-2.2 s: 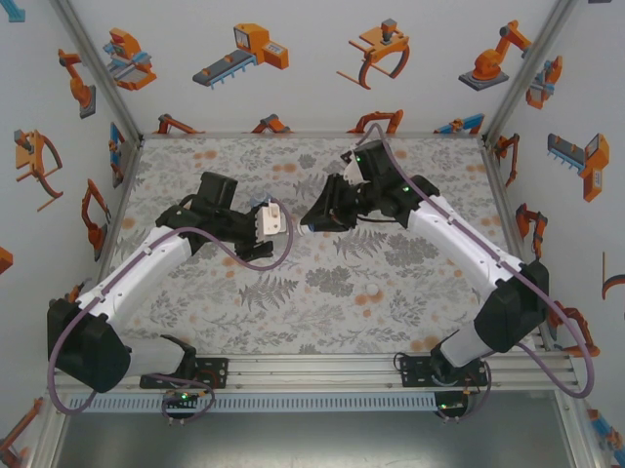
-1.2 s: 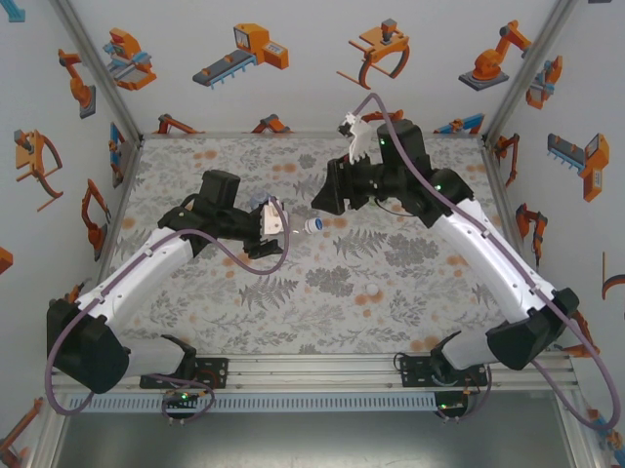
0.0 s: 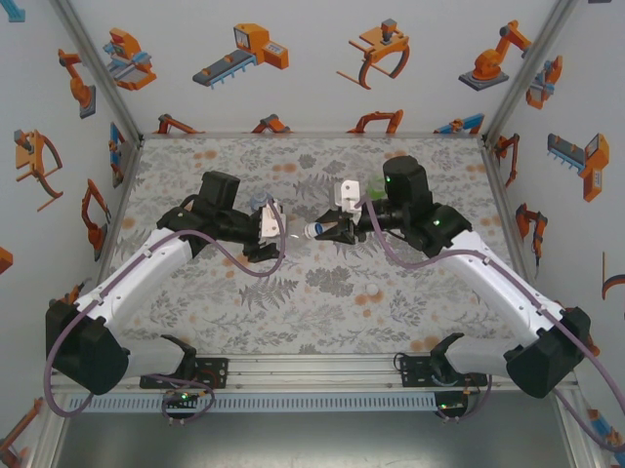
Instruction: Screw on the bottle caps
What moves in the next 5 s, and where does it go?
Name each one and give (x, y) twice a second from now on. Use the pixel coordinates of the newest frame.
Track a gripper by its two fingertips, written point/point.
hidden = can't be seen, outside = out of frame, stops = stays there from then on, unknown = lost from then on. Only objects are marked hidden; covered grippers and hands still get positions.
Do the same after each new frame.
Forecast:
robot's right gripper: (311, 231)/(311, 217) (308, 207)/(314, 204) (311, 198)/(321, 206) (316, 196)/(326, 186) (314, 227)/(314, 206) (312, 226)/(312, 210) (309, 215)/(312, 205) (314, 201)/(320, 208) (317, 181)/(328, 184) (320, 210)/(321, 191) (316, 227)/(315, 210)

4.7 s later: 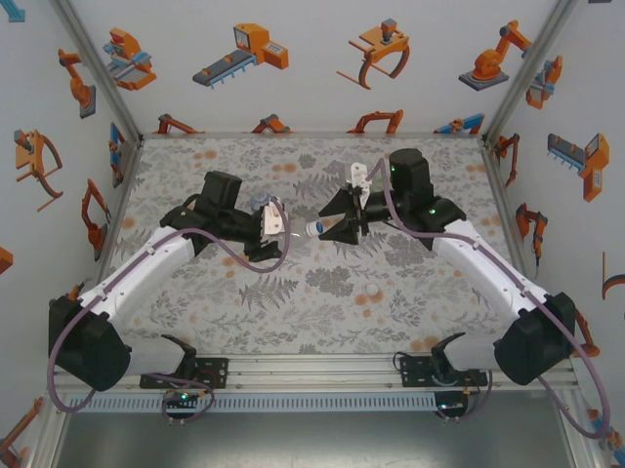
robot's right gripper: (317, 225)/(316, 206) (314, 229)/(313, 212) (313, 227)/(312, 214) (307, 213)/(312, 207) (312, 203)/(320, 209) (312, 199)/(324, 193) (311, 222)/(313, 199) (311, 229)/(311, 211) (310, 225)/(310, 213) (310, 203)/(317, 203) (315, 199)/(322, 204)

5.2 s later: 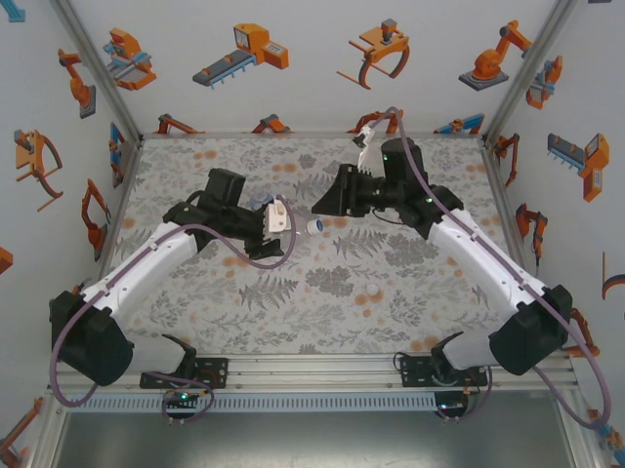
robot's right gripper: (316, 190)/(325, 192) (316, 215)/(318, 198) (315, 225)/(315, 210) (313, 226)/(312, 212) (312, 225)/(312, 213) (317, 205)/(323, 207) (319, 194)/(331, 200) (316, 225)/(319, 205) (315, 236)/(314, 218) (315, 234)/(314, 218) (313, 228)/(315, 216)

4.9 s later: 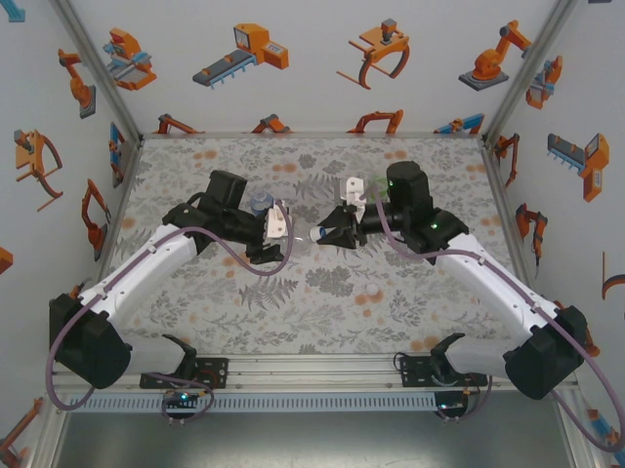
clear plastic bottle: (279, 238) (278, 236) (288, 231) (308, 220) (323, 205) (338, 189) (343, 185) stops
blue and white cap: (318, 234) (316, 231) (321, 223) (330, 206) (336, 189) (342, 172) (345, 168) hidden hidden (345, 168) (345, 168)
robot's left gripper: (297, 233)/(295, 254) (295, 231)/(294, 252) (294, 220)/(294, 257) (281, 196)/(291, 233) (232, 168)/(262, 188) (212, 178)/(243, 190) (216, 189)/(246, 201) (221, 188)/(250, 198) (210, 188)/(242, 201) (211, 195)/(242, 206) (218, 195)/(248, 208)
robot's right gripper: (314, 232)/(315, 219) (318, 208)/(325, 210) (323, 202)/(330, 208) (332, 179)/(342, 180) (344, 160)/(354, 159) (341, 157)/(354, 155) (336, 150)/(354, 148) (309, 171)/(325, 166) (267, 199)/(283, 182) (251, 204)/(265, 187) (254, 201)/(265, 189)

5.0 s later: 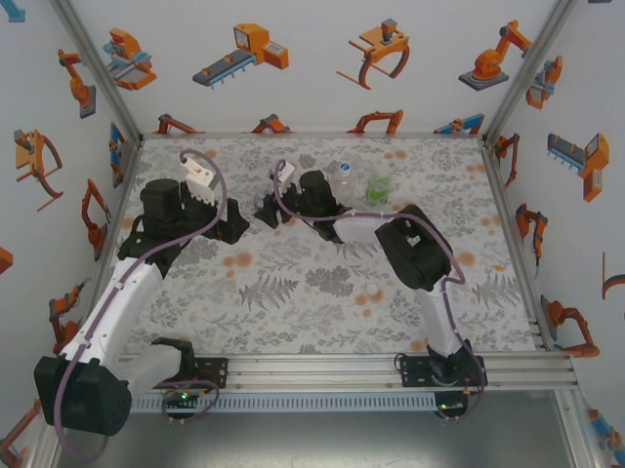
blue-label bottle: (265, 204) (278, 187) (301, 192) (310, 195) (310, 192) (308, 189) (299, 183) (280, 177) stops
robot's left gripper: (218, 195)/(247, 207) (240, 192)/(262, 212) (286, 191)/(291, 224) (312, 188)/(308, 220) (324, 196)/(318, 221) (324, 196)/(318, 217) (306, 182)/(308, 203) (277, 178)/(285, 195) (277, 182)/(285, 199) stops
robot's right gripper: (254, 201)/(265, 189) (265, 184)/(278, 170) (292, 195)/(302, 179) (298, 198)/(304, 179) (300, 193)/(306, 173) (300, 193)/(305, 171) (307, 182)/(322, 160) (339, 190)/(355, 188) (360, 250)/(375, 251) (365, 272)/(382, 273) (367, 274)/(379, 275)

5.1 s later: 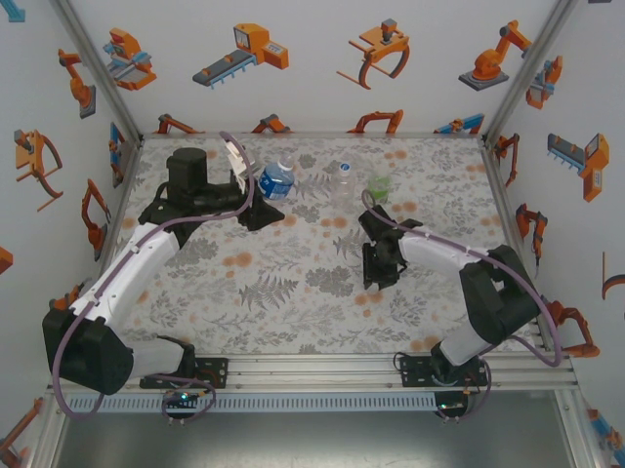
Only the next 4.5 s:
white cap: (372, 290) (339, 255) (325, 251) (322, 250) (322, 250) (321, 250) (321, 252) (318, 252) stops
robot's right gripper: (366, 272)/(378, 273) (331, 240)/(343, 240) (315, 237)/(327, 236) (314, 237)/(328, 235) (311, 236)/(325, 234) (311, 238)/(325, 236) (312, 239)/(325, 237) (309, 239)/(321, 237) (310, 239)/(321, 237) (307, 233)/(319, 231)

